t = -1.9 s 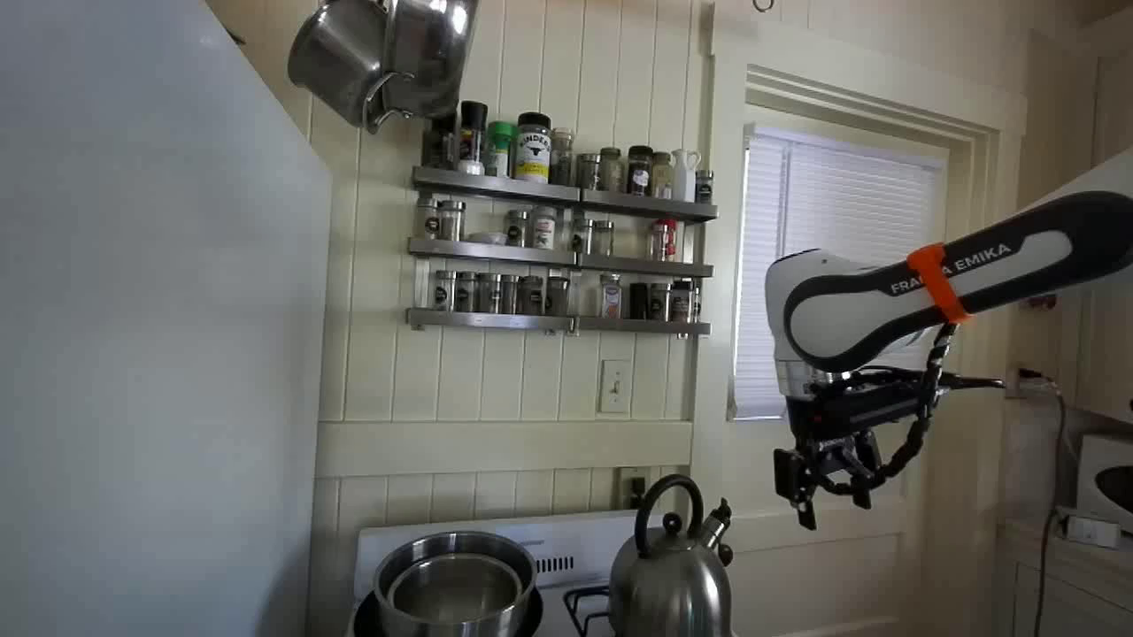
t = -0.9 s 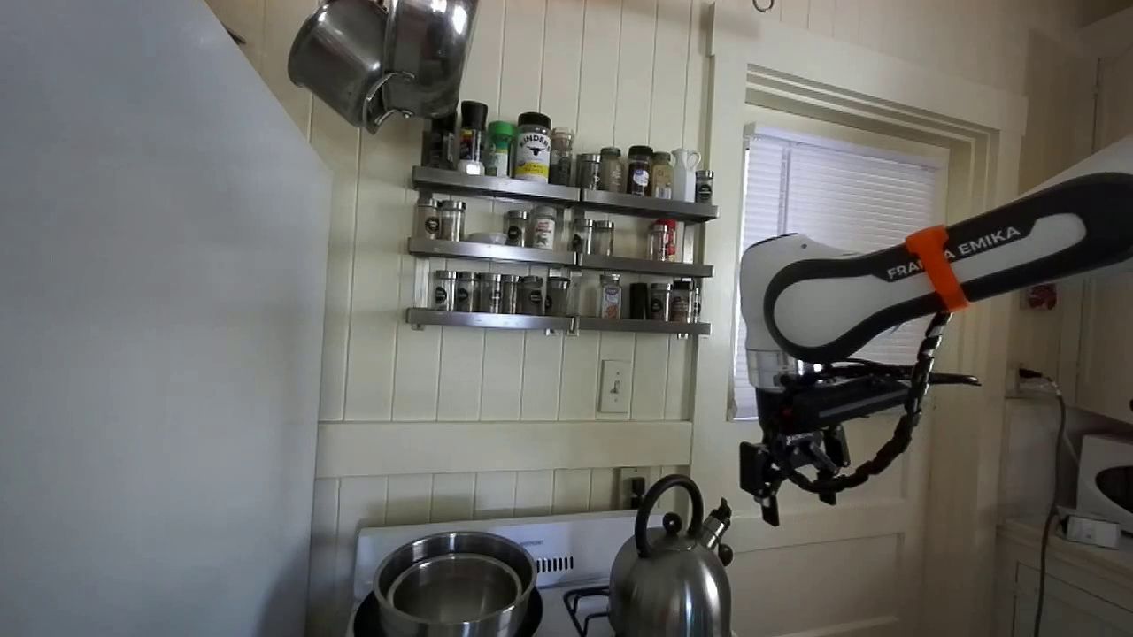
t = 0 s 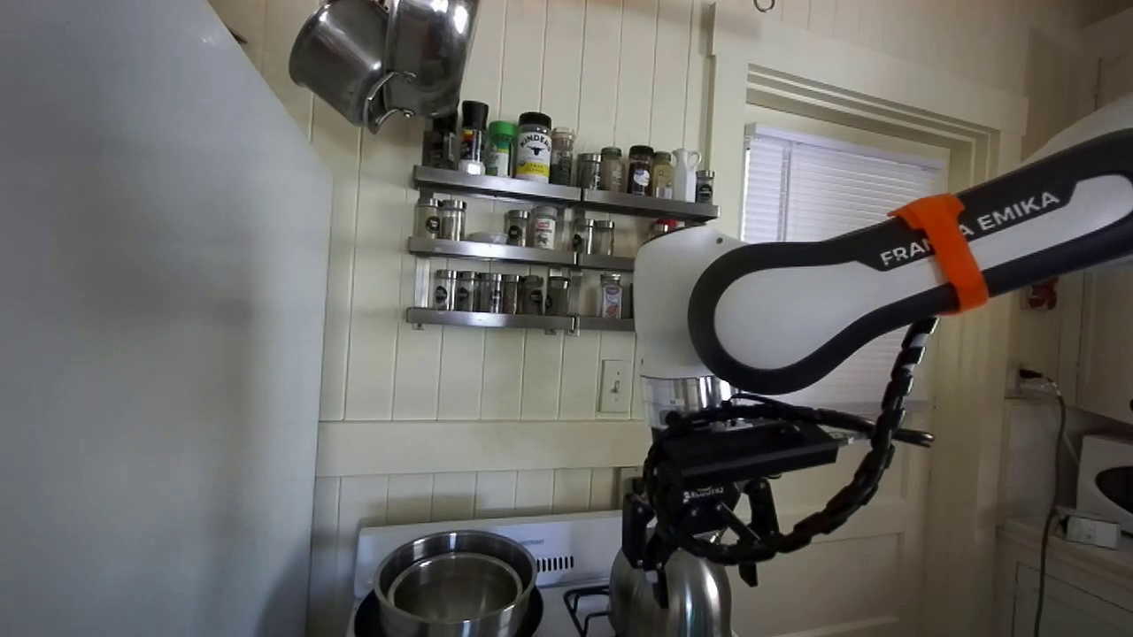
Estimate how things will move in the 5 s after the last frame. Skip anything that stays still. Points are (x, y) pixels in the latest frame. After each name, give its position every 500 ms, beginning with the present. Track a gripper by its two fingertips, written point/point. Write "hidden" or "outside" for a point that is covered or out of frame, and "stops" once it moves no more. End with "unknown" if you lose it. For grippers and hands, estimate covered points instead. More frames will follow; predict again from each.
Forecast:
gripper: (745, 579)/(666, 600) (726, 590)/(646, 612) outside outside outside outside outside outside outside outside outside

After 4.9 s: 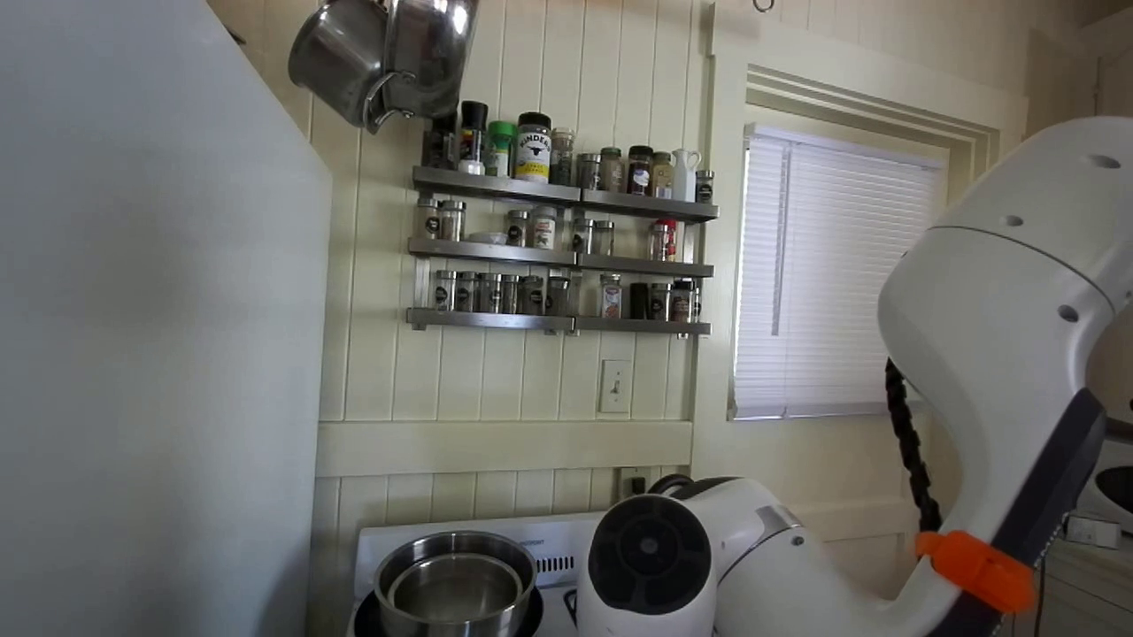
spice jar with red cap: hidden hidden hidden hidden hidden hidden hidden hidden (754, 593) (813, 496) (825, 450)
gripper: outside outside outside outside outside outside outside outside (764, 577)/(721, 589) (840, 445)/(799, 455) (844, 437)/(804, 447)

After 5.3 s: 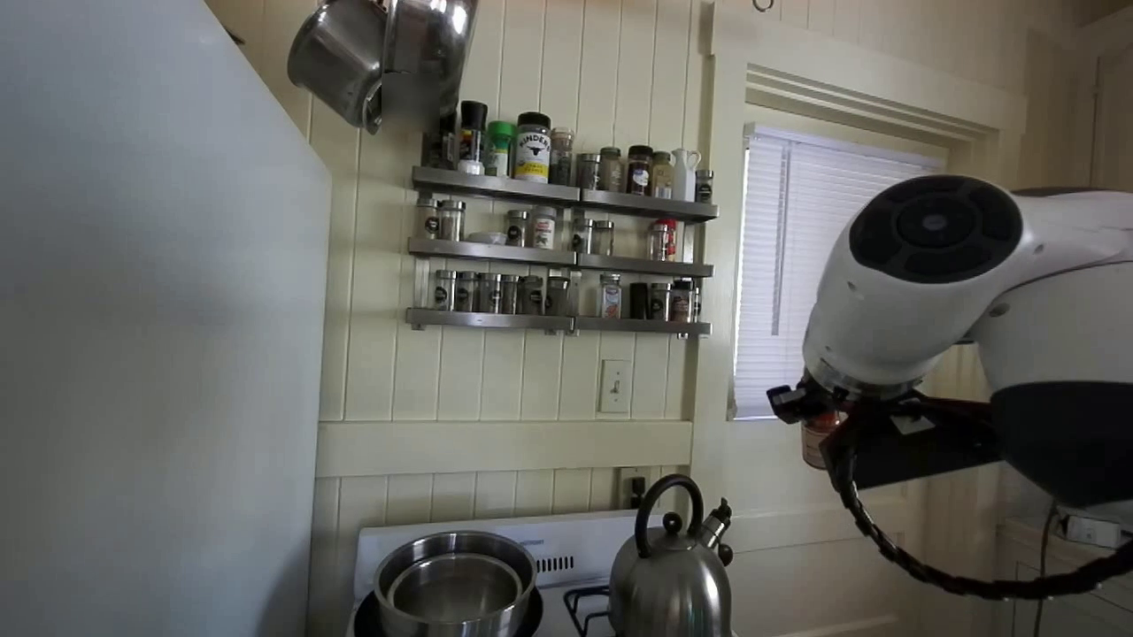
spice jar with red cap: (823, 434) (803, 350) (823, 280) (816, 272) (786, 234) (771, 229) (746, 222) (719, 228) (708, 234) (711, 241) (710, 245)
gripper: (840, 407)/(803, 416) (822, 329)/(791, 334) (844, 262)/(815, 264) (837, 256)/(809, 259) (805, 219)/(781, 221) (787, 214)/(763, 216) (764, 206)/(742, 207) (736, 214)/(716, 214) (725, 221)/(705, 221) (721, 224)/(701, 225) (718, 230)/(698, 232)

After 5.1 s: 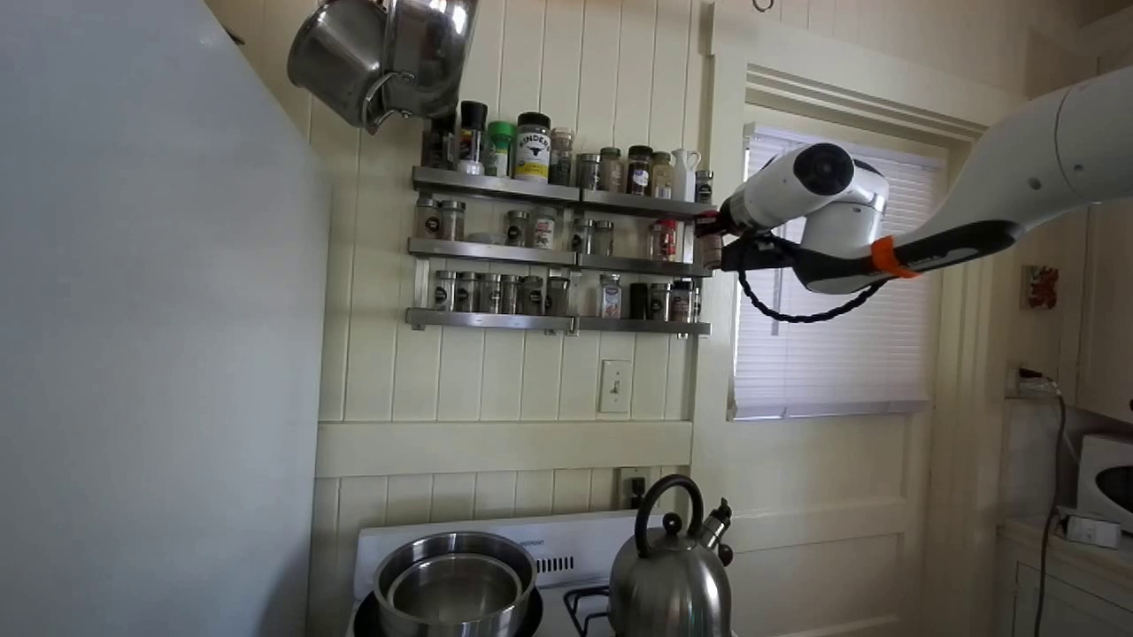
gripper: (718, 231)/(698, 233) (728, 232)/(708, 233) (729, 239)/(709, 239) (722, 236)/(703, 236) (715, 236)/(696, 236) (708, 235)/(689, 234) (706, 236)/(688, 236) (703, 238)/(685, 238) (698, 234)/(680, 234) (694, 234)/(675, 235) (688, 236)/(670, 237)

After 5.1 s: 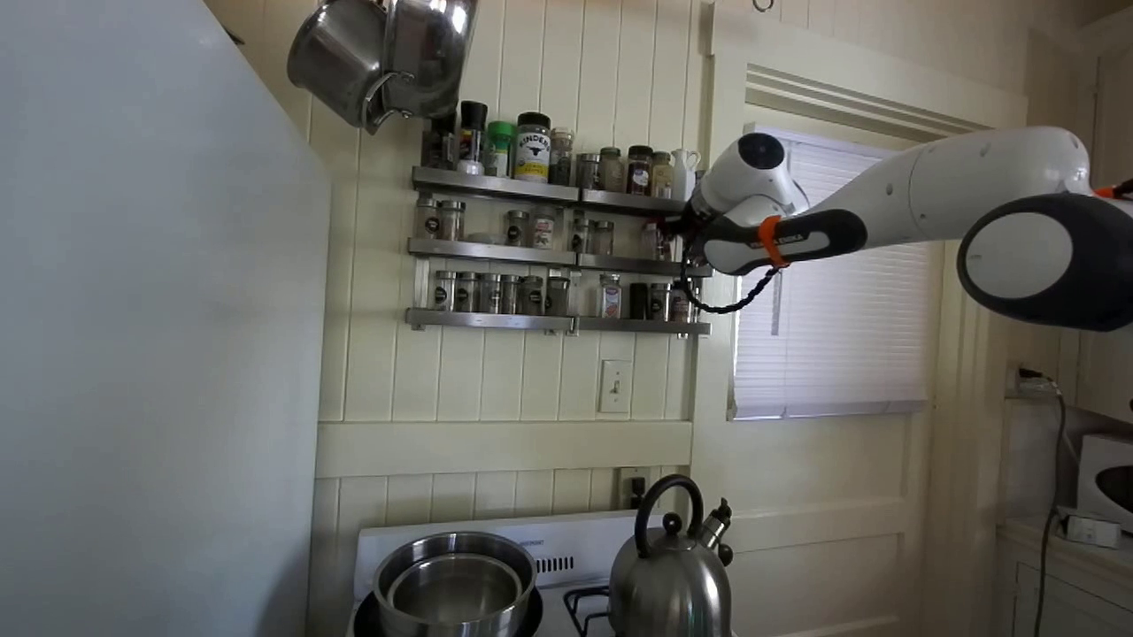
spice jar with red cap: (696, 253) (696, 253) (696, 255) (696, 255) (693, 255) (691, 252) (689, 247) (678, 238) (628, 224) (585, 217) (578, 231)
gripper: (688, 236)/(670, 237) (691, 242)/(673, 244) (692, 245)/(674, 246) (694, 245)/(676, 246) (691, 244)/(672, 243) (693, 247)/(673, 245) (691, 247)/(672, 243) (677, 235)/(657, 231) (611, 206)/(590, 202) (580, 200)/(557, 200) (577, 209)/(555, 208)

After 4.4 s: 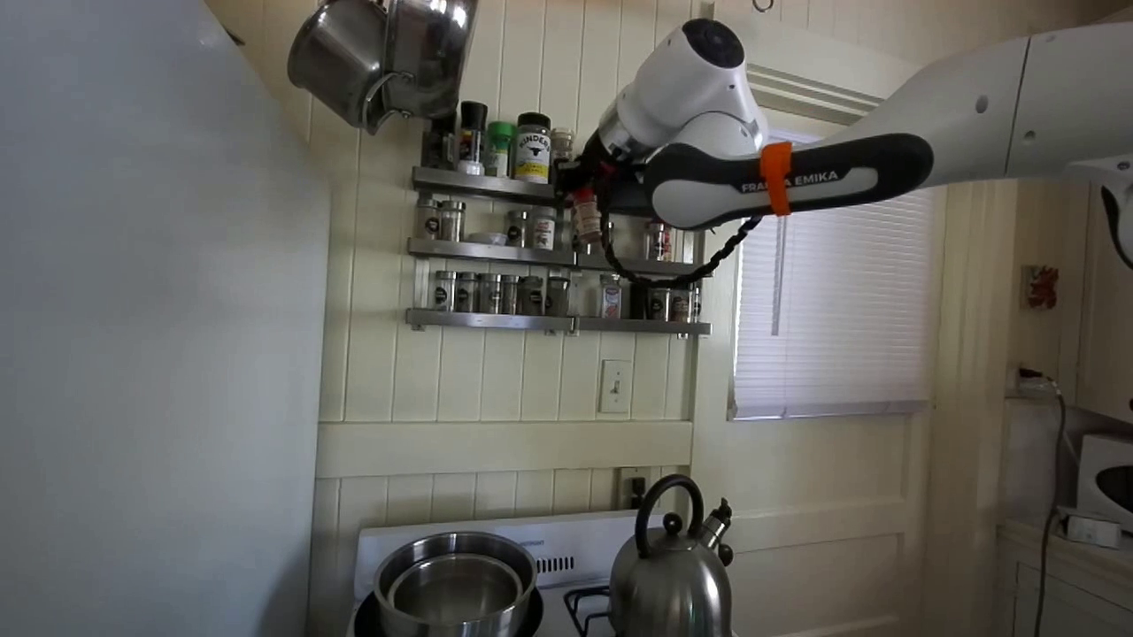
spice jar with red cap: (586, 214) (579, 228) (573, 242) (535, 308) (488, 383) (478, 402) (470, 418) (493, 501) (553, 594) hidden hidden
gripper: (581, 197)/(559, 197) (577, 209)/(554, 209) (574, 218)/(551, 218) (534, 285)/(509, 285) (483, 350)/(457, 353) (471, 371)/(444, 373) (468, 375)/(440, 376) (478, 445)/(445, 448) (564, 533)/(529, 535) (590, 554)/(555, 556) (577, 592)/(541, 597)

